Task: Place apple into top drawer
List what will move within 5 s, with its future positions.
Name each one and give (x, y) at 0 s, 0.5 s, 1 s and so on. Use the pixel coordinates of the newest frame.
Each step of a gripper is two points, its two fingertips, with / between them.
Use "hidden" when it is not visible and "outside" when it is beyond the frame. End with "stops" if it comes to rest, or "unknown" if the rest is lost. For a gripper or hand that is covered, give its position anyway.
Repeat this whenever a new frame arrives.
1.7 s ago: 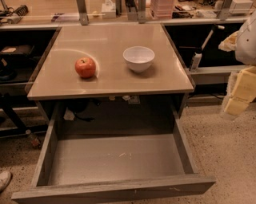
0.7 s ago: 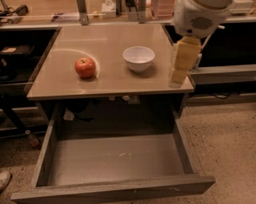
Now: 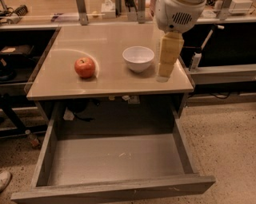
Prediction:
robot gripper with yellow fingers: (162, 80)/(163, 24) (142, 70)/(146, 21) (124, 61)/(131, 17) (118, 60)/(125, 18) (106, 62)/(115, 21) (96, 64)/(105, 24) (80, 70)/(90, 30) (66, 76)/(77, 37) (68, 77)/(80, 39) (72, 78)/(84, 44) (76, 80)/(87, 49)

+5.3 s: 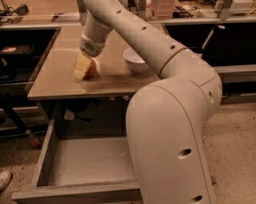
red apple: (86, 67) (85, 68) (85, 69) (85, 69) (85, 69) (86, 70) (89, 79) (90, 89) (91, 95) (93, 112) (94, 124)
robot gripper with yellow fingers: (76, 82)/(87, 51) (79, 80)/(87, 59) (80, 78)/(87, 62) (80, 78)/(87, 62) (80, 78)/(87, 62) (81, 80)/(88, 63) (82, 90)/(91, 72) (83, 99)/(92, 81) (83, 106)/(93, 87) (84, 123)/(95, 105) (84, 135)/(96, 117)

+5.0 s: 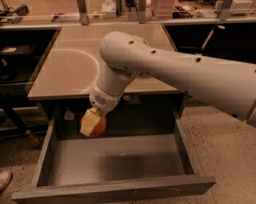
red apple: (94, 124) (94, 129) (96, 133) (96, 138) (95, 141) (95, 142) (96, 142) (99, 143) (101, 145) stops
robot gripper with yellow fingers: (84, 135)/(96, 117) (83, 140)/(96, 122) (85, 144)/(98, 126) (85, 149)/(99, 131) (84, 152)/(98, 134) (85, 152)/(98, 135) (87, 152)/(100, 135) (90, 153)/(102, 137) (92, 154)/(104, 139) stops

